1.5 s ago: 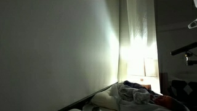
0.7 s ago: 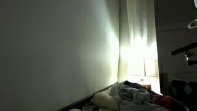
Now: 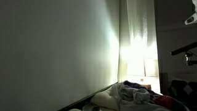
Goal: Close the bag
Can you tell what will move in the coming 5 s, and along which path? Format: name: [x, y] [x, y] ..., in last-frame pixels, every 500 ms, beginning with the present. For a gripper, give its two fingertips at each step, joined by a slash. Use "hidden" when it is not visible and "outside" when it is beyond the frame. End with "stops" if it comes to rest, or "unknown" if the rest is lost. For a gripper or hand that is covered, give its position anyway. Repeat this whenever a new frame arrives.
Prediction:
gripper: outside outside outside [194, 31]/outside [194, 31]/outside [191, 33]/[195, 31] [176, 36]/[178, 36] [162, 39]/[161, 41] [157, 41]/[155, 44] [156, 35]/[157, 38] [152, 33]/[155, 37]

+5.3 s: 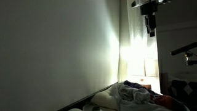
gripper: [149, 34]/[152, 36] [148, 34]/[152, 36] [148, 34]/[152, 36] [138, 34]/[144, 35] [126, 34]/[133, 32] [126, 33]/[133, 31] [126, 35]/[132, 32] [125, 40]/[127, 37] [125, 46]/[126, 44] [123, 47]/[124, 45] [123, 47]/[124, 46]

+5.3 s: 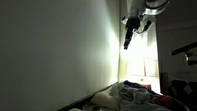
gripper: [125, 50]/[125, 47] [128, 55]/[128, 51] [128, 56]/[128, 53] [128, 56]/[128, 52] [128, 57]/[127, 53] [124, 59]/[123, 55] [123, 62]/[121, 59] [124, 69]/[121, 66] [125, 72]/[121, 70] [127, 75]/[122, 75] [129, 79]/[124, 80]

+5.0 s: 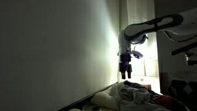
gripper: [129, 79]/[124, 80] [130, 78]/[125, 80] [131, 80]/[126, 84] [131, 80]/[126, 83] [131, 81]/[126, 84] [133, 86]/[128, 90] [133, 85]/[127, 89] [126, 79]/[119, 81] [122, 78]/[116, 81] stops

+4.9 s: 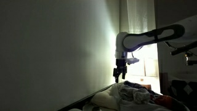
gripper: [123, 79]/[117, 83] [123, 82]/[117, 85] [122, 83]/[116, 87] [120, 83]/[113, 86] [119, 87]/[111, 89] [122, 90]/[112, 90] [120, 92]/[114, 92] [113, 81]/[113, 81] [112, 76]/[110, 76] [123, 84]/[115, 84] [127, 86]/[117, 87]

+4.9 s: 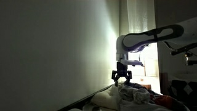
gripper: [127, 86]/[117, 87] [125, 85]/[115, 85] [125, 85]/[115, 85] [125, 86]/[115, 87] [125, 88]/[115, 89] [126, 88]/[115, 89] [126, 88]/[116, 88] [123, 89]/[117, 89] [120, 89]/[119, 89] [116, 83]/[115, 83] [112, 74]/[112, 74]

